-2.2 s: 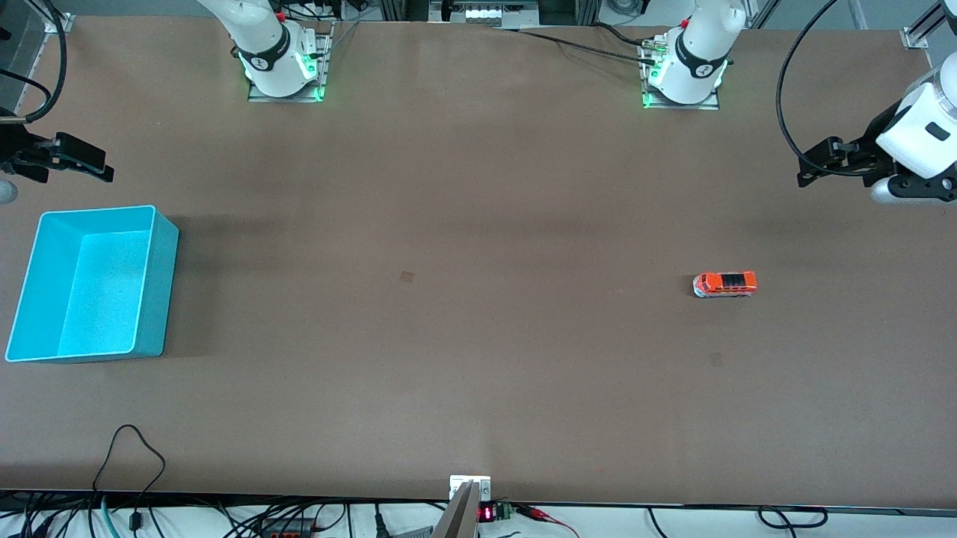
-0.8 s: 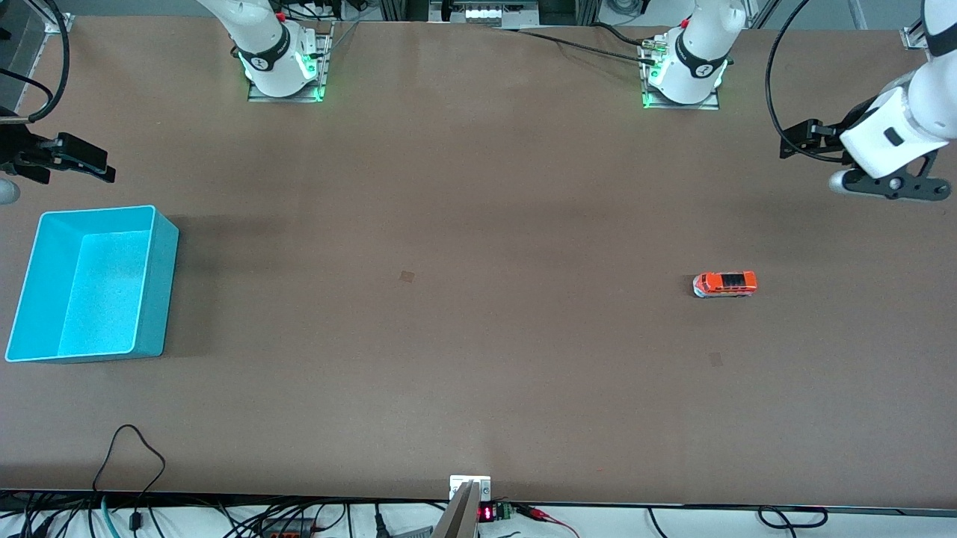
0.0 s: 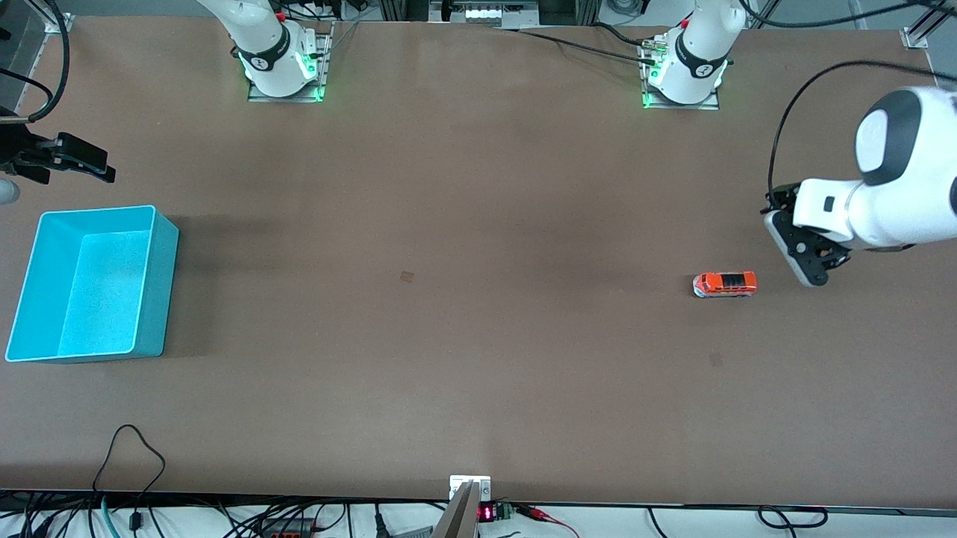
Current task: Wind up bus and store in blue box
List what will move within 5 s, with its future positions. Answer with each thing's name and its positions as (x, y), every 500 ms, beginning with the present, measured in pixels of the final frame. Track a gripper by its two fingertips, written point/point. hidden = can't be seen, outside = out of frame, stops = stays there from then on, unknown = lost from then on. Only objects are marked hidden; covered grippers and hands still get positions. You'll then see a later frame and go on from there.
orange toy bus: (725, 284) (725, 284) (725, 284) (725, 284) (729, 284) (787, 283) (819, 281) (786, 278) (748, 276) (696, 273) (530, 270)
robot's left gripper: (766, 212)/(792, 253) (748, 255)/(760, 295) (727, 264)/(735, 301) (721, 274)/(725, 294) (723, 274)/(726, 294) (784, 272)/(787, 292) (818, 270)/(823, 291) (804, 254)/(807, 288) (821, 238)/(824, 277) (825, 220)/(834, 262) (828, 199)/(851, 241)

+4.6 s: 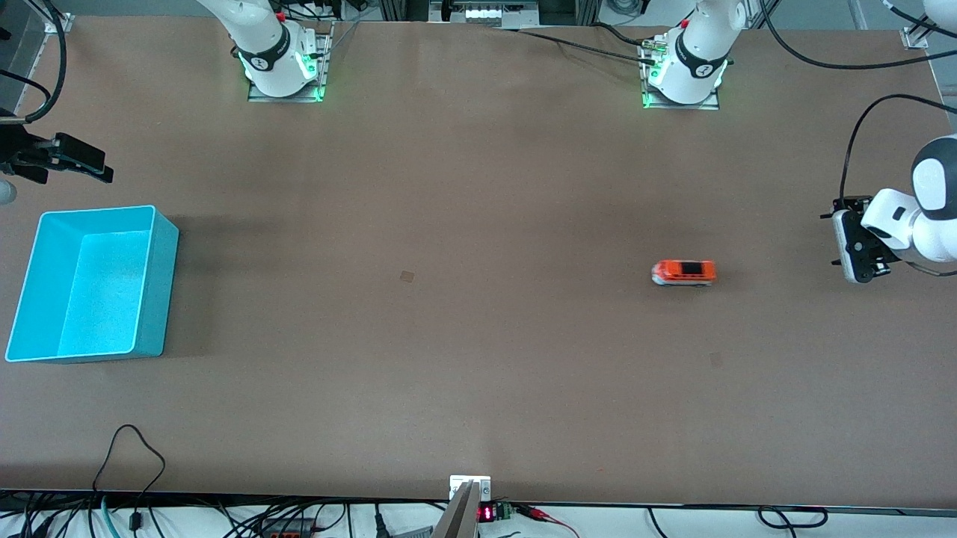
orange toy bus: (683, 272) (512, 270) (310, 267) (216, 264) (208, 263) stops
robot's left gripper: (825, 217)/(835, 259) (826, 196)/(851, 237) (798, 155)/(846, 185) (806, 141)/(869, 158) (832, 147)/(900, 155) (809, 167)/(872, 172) (792, 152)/(851, 160) (796, 164)/(855, 170) stops
robot's right gripper: (59, 183)/(117, 182) (60, 186)/(117, 185) (58, 197)/(116, 196) (59, 203)/(116, 202) (95, 221)/(148, 219) (127, 240)/(175, 237) (155, 242)/(192, 220) (168, 262)/(189, 225) (187, 267)/(197, 230) (204, 273)/(212, 236) (214, 280)/(222, 247)

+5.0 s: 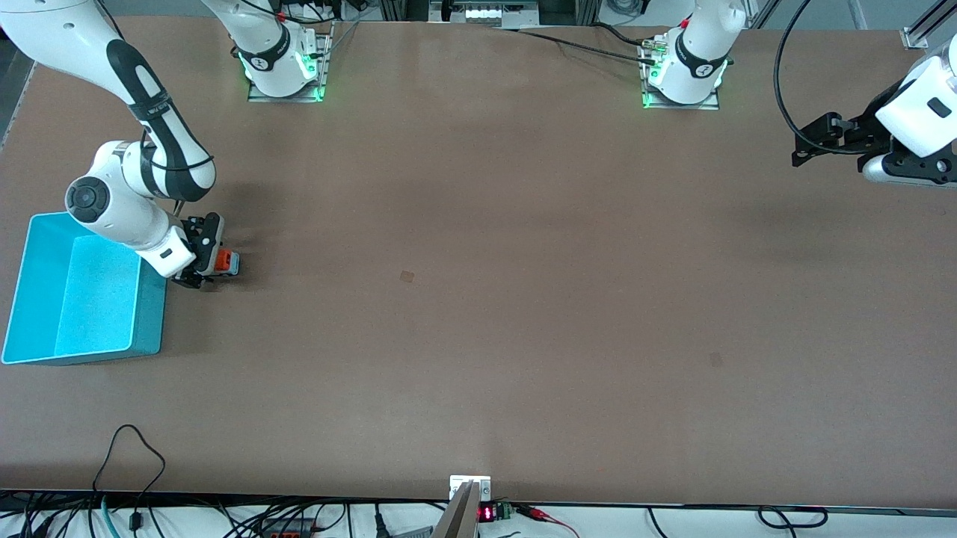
orange toy bus: (208, 263) (213, 266) (184, 253) (143, 245) (103, 249) (97, 256) stops
robot's right gripper: (214, 280)/(222, 247) (221, 280)/(229, 260) (210, 265)/(228, 248) (139, 256)/(163, 248) (99, 259)/(123, 255) (102, 268)/(124, 265) (98, 266)/(123, 263) (80, 270)/(120, 265) (45, 265)/(90, 260) (56, 214)/(108, 213) (72, 189)/(127, 188)

